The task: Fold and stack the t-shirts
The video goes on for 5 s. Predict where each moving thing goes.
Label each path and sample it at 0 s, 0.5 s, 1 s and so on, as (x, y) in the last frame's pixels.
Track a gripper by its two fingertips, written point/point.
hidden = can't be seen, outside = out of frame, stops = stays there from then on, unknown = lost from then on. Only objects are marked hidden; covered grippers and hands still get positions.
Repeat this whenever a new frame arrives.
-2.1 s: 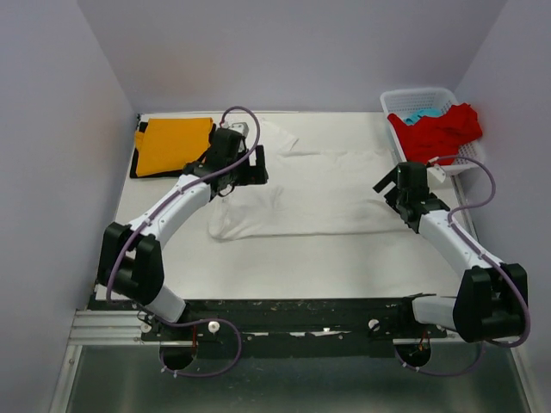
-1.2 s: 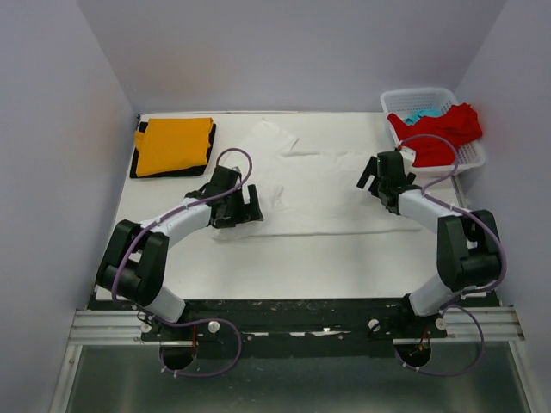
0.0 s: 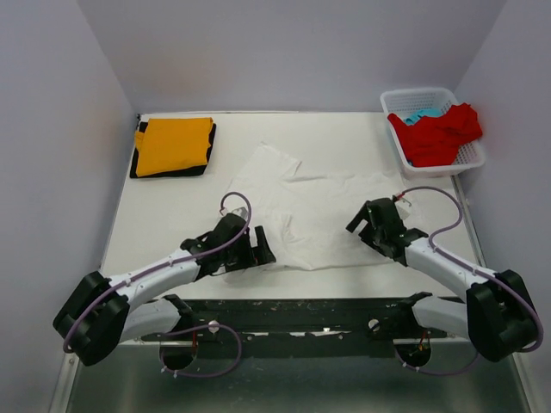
white t-shirt: (317, 216) (326, 230) (331, 239) stops
robot's left gripper: (249, 265)/(275, 259) (257, 283)/(283, 277) (258, 286)/(284, 279) (255, 275)/(282, 270) (253, 201)/(281, 193) (263, 159)/(286, 150) (260, 178)/(282, 166) (267, 183)/(288, 171) (280, 179)/(286, 176) (282, 181)/(283, 181) (277, 188)/(277, 188)
robot's right gripper: (350, 226)/(373, 243) (371, 228)/(388, 252) (383, 238)/(394, 265) (387, 227)/(405, 252) (379, 203)/(404, 220) (379, 197)/(405, 212) (379, 196)/(405, 211) (370, 191)/(397, 205) (377, 188)/(404, 202) (383, 190)/(410, 205) (390, 183)/(415, 199)

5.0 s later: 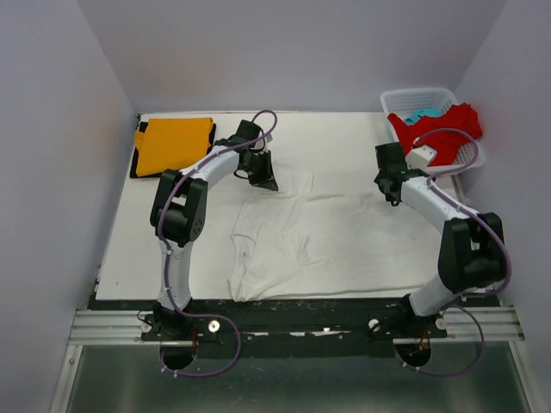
white t-shirt: (331, 240) (331, 240) (331, 240) (331, 240) (331, 240) (331, 238) (331, 238) (331, 238) (333, 240) (334, 244) (336, 252)
robot's left gripper: (276, 189)/(277, 189) (264, 191)/(264, 190) (262, 188)/(263, 188) (262, 184)/(262, 184) (261, 184)/(262, 184) (262, 182)/(262, 182) (261, 183)/(262, 183) (261, 184)/(261, 183) (261, 184)/(262, 183) (265, 199)/(265, 199) (261, 220)/(262, 220)
robot's right gripper: (391, 182)/(415, 198) (393, 183)/(414, 194) (402, 186)/(416, 195) (408, 191)/(411, 192) (406, 192)/(413, 195) (400, 182)/(410, 187) (394, 183)/(403, 189) (405, 191)/(405, 192) (406, 189)/(406, 189) (409, 197)/(409, 197) (417, 205)/(417, 205)

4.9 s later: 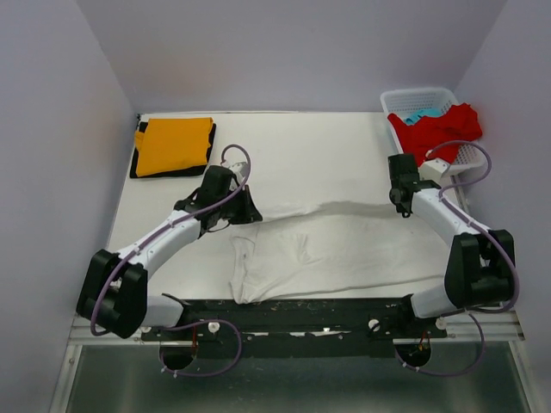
white t-shirt: (336, 251) (340, 258) (340, 262) (340, 262) (339, 255) (339, 236) (332, 231) (323, 234) (319, 240) (316, 241) (311, 217)
robot's left gripper: (261, 218)/(262, 218) (257, 240)/(257, 240) (247, 275)/(258, 274) (253, 260)/(278, 259) (264, 253)/(289, 247) (262, 204)/(287, 194) (267, 187)/(291, 176) (261, 180)/(284, 168) (228, 173)/(255, 161) (199, 261)/(222, 242) (200, 255)/(223, 237)
robot's right gripper: (416, 204)/(416, 205) (422, 211)/(422, 211) (416, 229)/(434, 244) (399, 212)/(424, 232) (347, 214)/(368, 226) (359, 193)/(383, 206) (349, 227)/(373, 238) (320, 252)/(344, 260) (298, 204)/(319, 191) (258, 218)/(271, 197) (253, 162)/(277, 159)

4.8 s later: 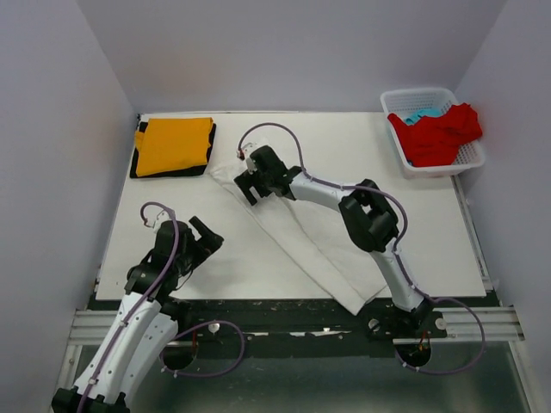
white t-shirt: (308, 232) (313, 198) (315, 196) (315, 196) (315, 196) (315, 197) (314, 204) (312, 193) (314, 177) (314, 172) (314, 171)
robot's left gripper: (199, 257)/(221, 238) (205, 249)/(228, 232) (239, 244)/(262, 235) (268, 262)/(292, 260) (288, 273)/(292, 273) (290, 274)/(290, 274) (284, 288)/(284, 288) (297, 243)/(298, 243) (292, 195)/(293, 195) (291, 173)/(292, 173) (280, 175)/(296, 169)
robot's right gripper: (248, 197)/(268, 181) (287, 141)/(311, 148) (295, 139)/(318, 145) (323, 186)/(349, 193) (331, 255)/(353, 260) (342, 276)/(344, 277) (343, 290)/(344, 290) (336, 249)/(336, 249) (343, 191)/(343, 191) (339, 171)/(339, 171) (330, 161)/(345, 168)

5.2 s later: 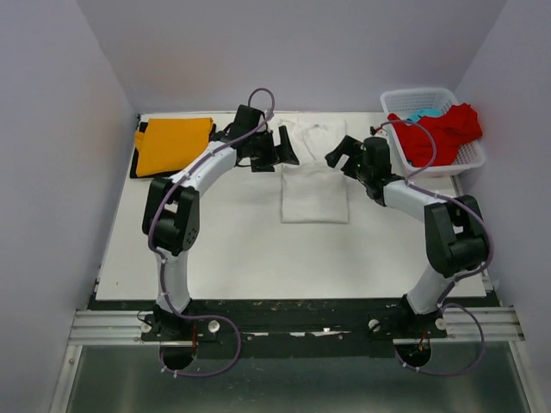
white t-shirt: (314, 171) (314, 171) (314, 171) (316, 170) (304, 203) (301, 224) (304, 221) (307, 219) (307, 212) stops
robot's left gripper: (275, 169)/(298, 162) (265, 223)/(287, 215) (284, 219)/(288, 217) (292, 218)/(292, 217) (280, 256)/(281, 256) (278, 281)/(279, 281) (276, 246)/(276, 246) (271, 209)/(272, 209) (268, 187)/(269, 187) (265, 188)/(266, 188) (272, 196)/(297, 191)
robot's right gripper: (327, 157)/(349, 166) (334, 202)/(355, 213) (338, 211)/(352, 221) (345, 216)/(346, 217) (338, 252)/(338, 252) (344, 264)/(344, 264) (348, 224)/(348, 224) (341, 191)/(341, 191) (333, 174)/(334, 174) (321, 174)/(324, 175) (315, 176)/(334, 182)

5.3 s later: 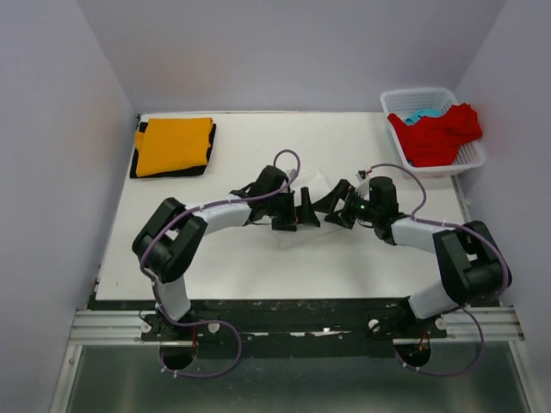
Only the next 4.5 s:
white t-shirt: (307, 209) (306, 213) (304, 219) (301, 219) (294, 214) (252, 174) (221, 145) (203, 131) (193, 131) (184, 131)
robot's left gripper: (296, 228)/(319, 224) (289, 235)/(311, 231) (270, 230)/(294, 227) (262, 217)/(285, 210) (275, 213)/(276, 213) (242, 158)/(243, 158) (189, 118)/(190, 119) (189, 113)/(190, 113) (173, 108)/(174, 108) (159, 119)/(160, 119)
robot's right gripper: (312, 206)/(325, 217) (321, 217)/(335, 228) (329, 207)/(341, 214) (314, 209)/(327, 220) (318, 202)/(330, 211) (338, 194)/(357, 203) (339, 200)/(360, 210) stops

